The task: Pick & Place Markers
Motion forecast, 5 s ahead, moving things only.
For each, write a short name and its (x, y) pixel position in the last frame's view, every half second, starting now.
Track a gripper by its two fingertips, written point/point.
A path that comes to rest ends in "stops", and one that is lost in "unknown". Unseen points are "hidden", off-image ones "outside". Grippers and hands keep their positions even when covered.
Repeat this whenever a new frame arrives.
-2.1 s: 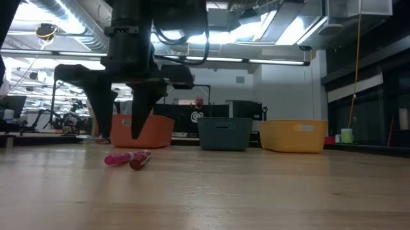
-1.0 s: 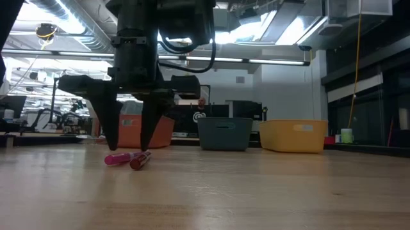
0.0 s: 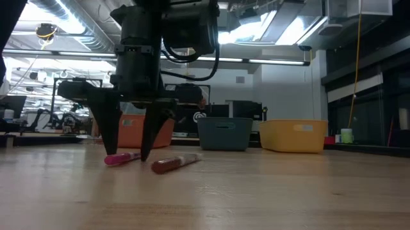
pink marker: (127, 157) (128, 157) (128, 158) (124, 157) (136, 143) (161, 107) (166, 86) (177, 75) (175, 73) (173, 71) (187, 66)
dark red marker: (176, 163) (185, 163) (193, 164) (174, 163) (152, 160) (132, 158) (129, 157) (142, 159) (150, 160) (159, 161) (157, 161)
robot's left gripper: (111, 164)/(140, 166) (113, 165)/(137, 167) (122, 166)/(127, 167) (123, 164)/(127, 164) (129, 150)/(133, 151) (161, 112)/(165, 112) (166, 92)/(169, 91) (177, 78)/(179, 77) (176, 72)/(178, 72) (172, 74)/(174, 73) (190, 67)/(192, 66)

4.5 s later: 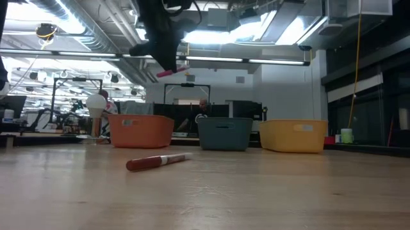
pink marker: (173, 71) (187, 66) (201, 62) (213, 72) (219, 95) hidden hidden hidden hidden hidden hidden
robot's left gripper: (172, 74)/(174, 73) (190, 67)/(192, 66) (204, 62)/(205, 61) (213, 72)/(215, 71) (221, 94)/(223, 92) (219, 111)/(220, 110) (216, 120)/(218, 119) (216, 123)/(218, 122) (215, 124)/(220, 121) (216, 121)/(221, 118) (222, 106)/(225, 104)

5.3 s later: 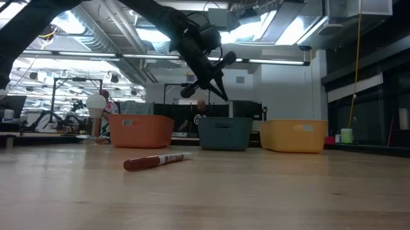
robot's left gripper: (227, 100)/(227, 100) (236, 65)/(236, 65) (243, 32)/(243, 32) outside outside (197, 11)/(197, 11) (184, 56)/(184, 56) (179, 92)/(179, 92) (168, 121)/(168, 121) (165, 139)/(165, 139) (157, 146)/(167, 147)

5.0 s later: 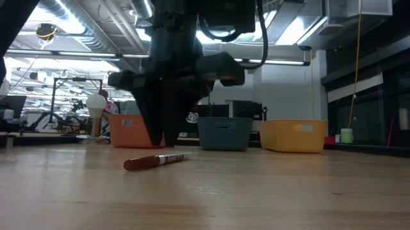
dark red marker: (158, 161) (158, 161) (160, 161) (163, 162) (163, 162) (168, 139) (190, 84) (198, 78) (206, 72) (213, 66) (211, 70)
robot's left gripper: (157, 146)/(167, 147) (162, 154)/(187, 155) (165, 163)/(189, 165) (169, 163)/(184, 164) (176, 164)/(178, 164) (181, 143)/(183, 143) (200, 88)/(202, 88) (213, 54)/(214, 53) (212, 59)/(213, 59) (218, 66)/(219, 65) (217, 69)/(218, 68)

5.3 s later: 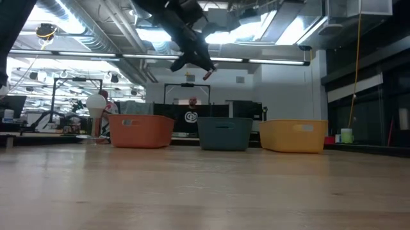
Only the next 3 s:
dark red marker: (210, 72) (211, 83) (217, 99) (218, 116) (221, 125) hidden hidden
robot's left gripper: (213, 70)/(214, 70) (213, 81)/(214, 80) (219, 97)/(220, 96) (221, 112)/(222, 112) (222, 121)/(223, 120) (220, 122)/(225, 119) (220, 122)/(226, 118)

